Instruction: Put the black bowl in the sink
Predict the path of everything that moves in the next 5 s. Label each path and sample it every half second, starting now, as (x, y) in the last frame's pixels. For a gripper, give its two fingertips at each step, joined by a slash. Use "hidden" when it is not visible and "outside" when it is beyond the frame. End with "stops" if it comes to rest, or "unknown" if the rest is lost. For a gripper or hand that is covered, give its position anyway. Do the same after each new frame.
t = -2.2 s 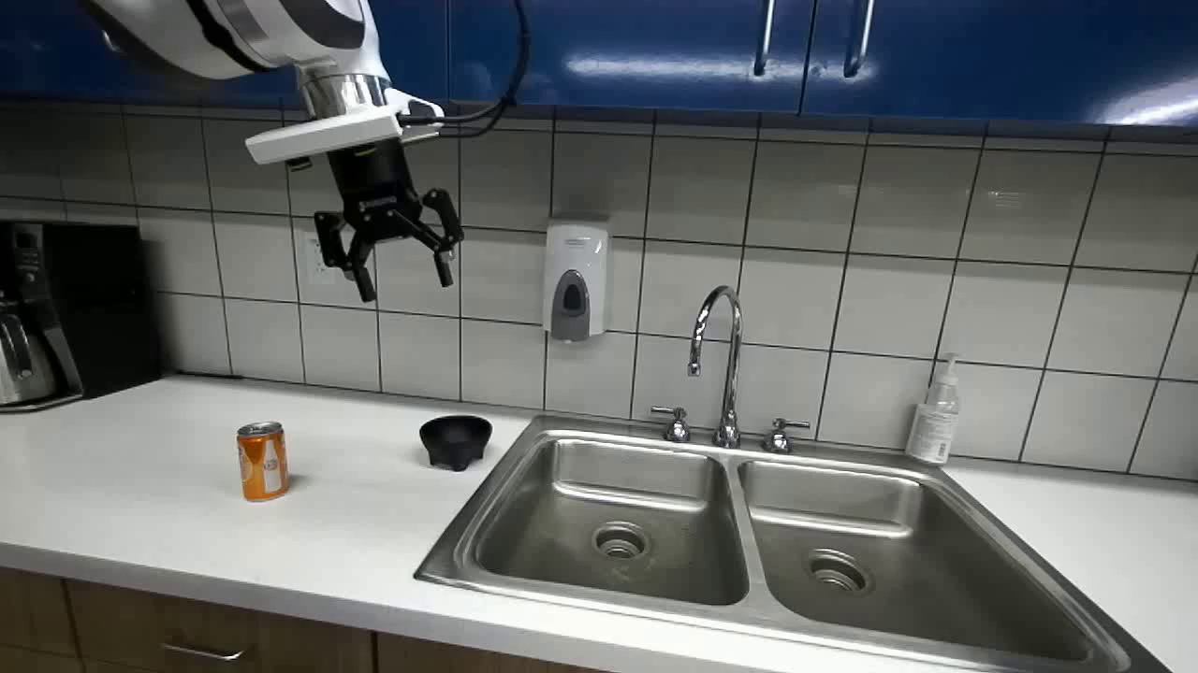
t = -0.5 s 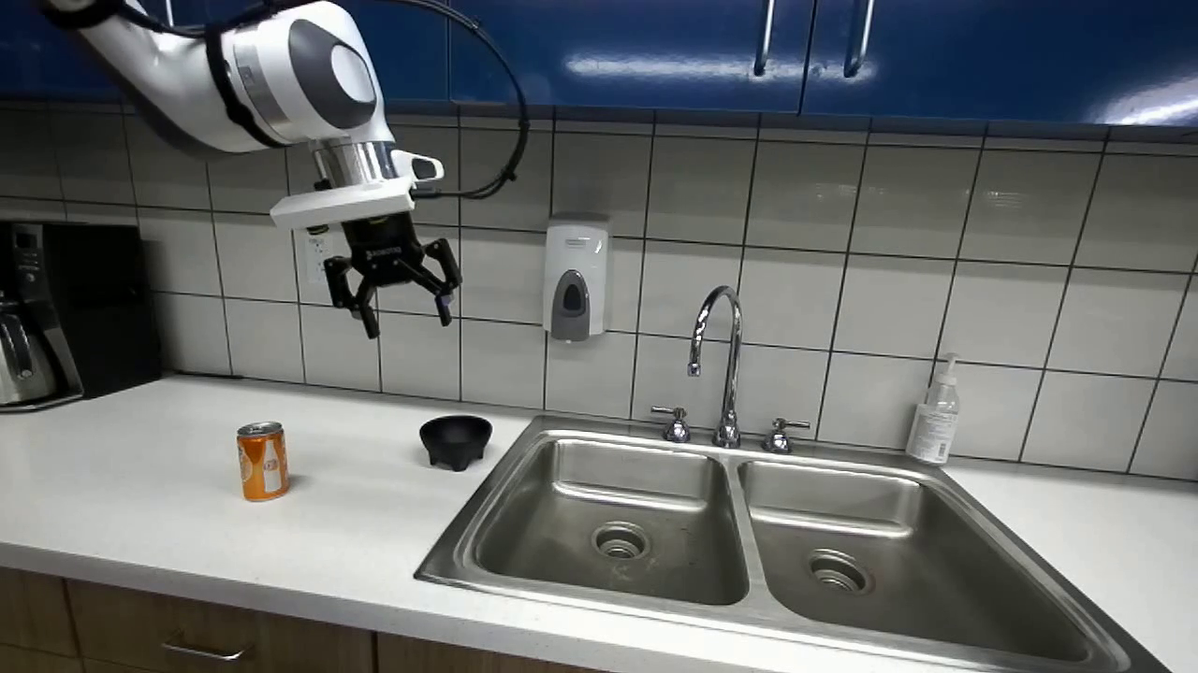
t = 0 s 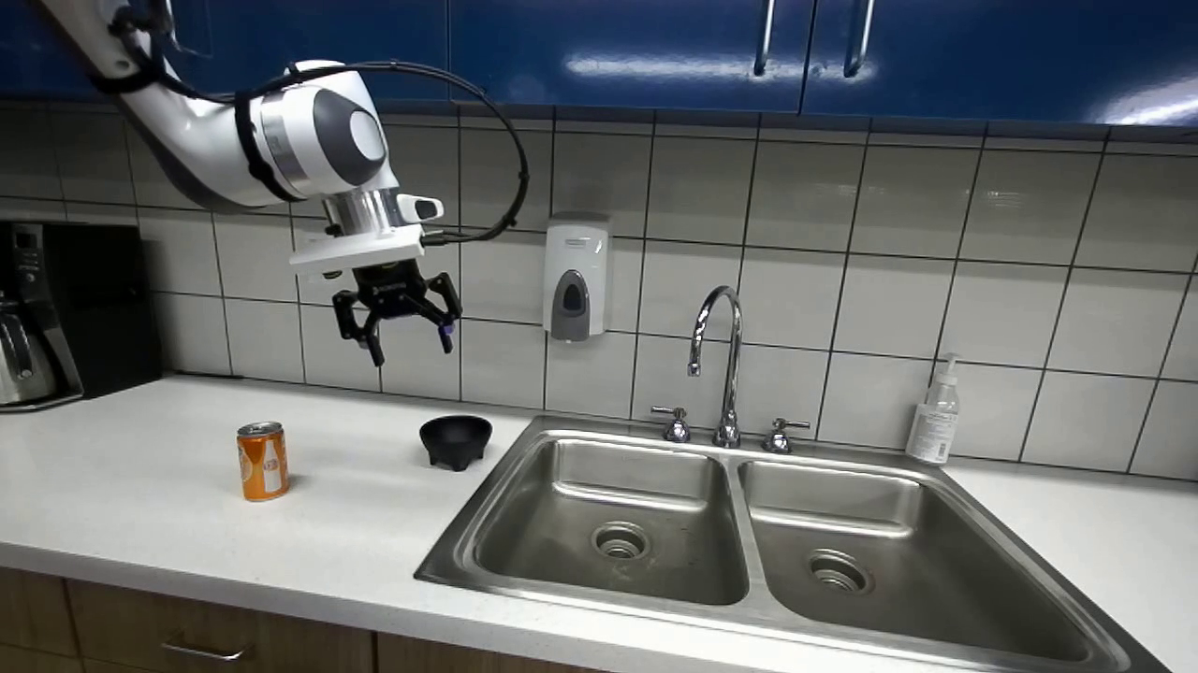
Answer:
black bowl: (455, 441) (455, 441) (455, 441) (455, 441) (455, 441) (455, 441) (455, 441) (455, 441) (459, 441) (464, 433) (469, 420)
gripper: (446, 351)/(383, 364) (455, 362)/(397, 378) (449, 370)/(394, 385) (451, 388)/(398, 400) (448, 405)/(395, 415) (450, 417)/(399, 427) (451, 429)/(400, 438) (449, 438)/(404, 445) (436, 443)/(421, 446) (433, 442)/(428, 443) (440, 420)/(435, 421)

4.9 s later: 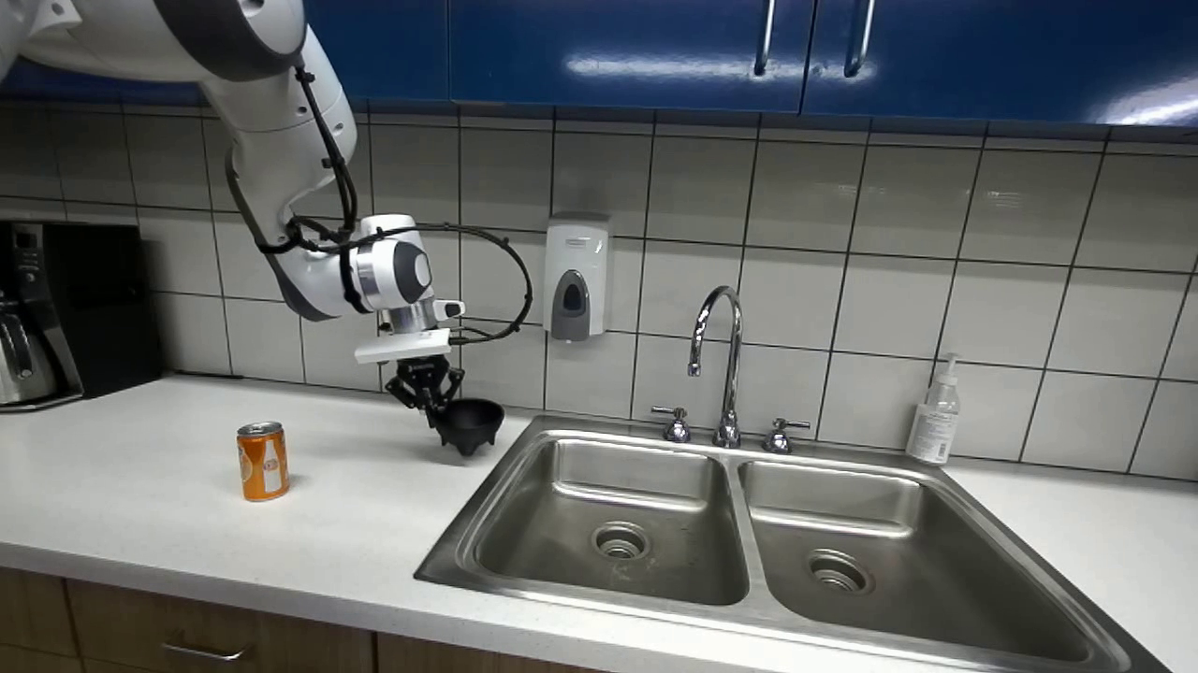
black bowl: (468, 424) (490, 411) (517, 406) (552, 409) (588, 421) (605, 452) (606, 477) (606, 502) (609, 528) (610, 544) (610, 557)
gripper: (438, 426)/(434, 427) (454, 402)/(450, 402) (483, 406)/(478, 407) (524, 407)/(520, 407) (559, 420)/(555, 421) (575, 451)/(571, 451) (573, 475)/(568, 475) (575, 500)/(570, 500) (576, 524)/(571, 524) (578, 542)/(573, 541) (578, 556)/(573, 555)

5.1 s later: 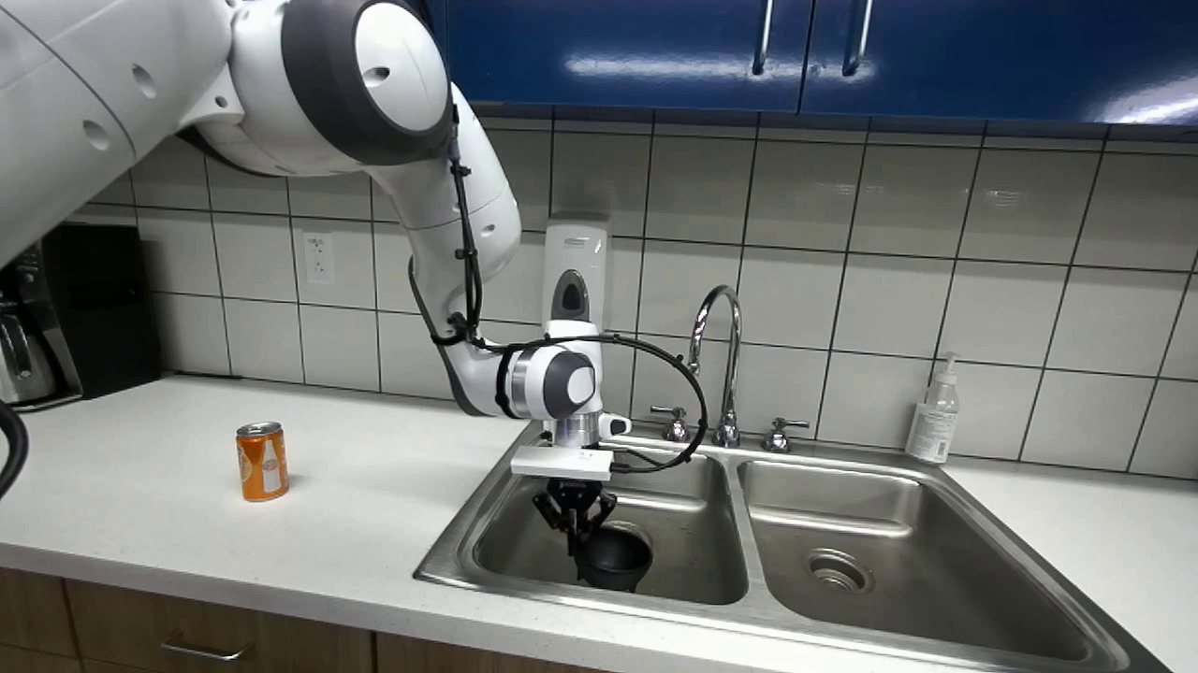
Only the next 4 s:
gripper: (578, 557)/(573, 556) (577, 561)/(573, 560) (590, 559)/(560, 557) (606, 542)/(552, 539) (612, 495)/(560, 494) (600, 467)/(546, 467) (571, 454)/(516, 454) (528, 437)/(469, 438) (485, 415)/(422, 419)

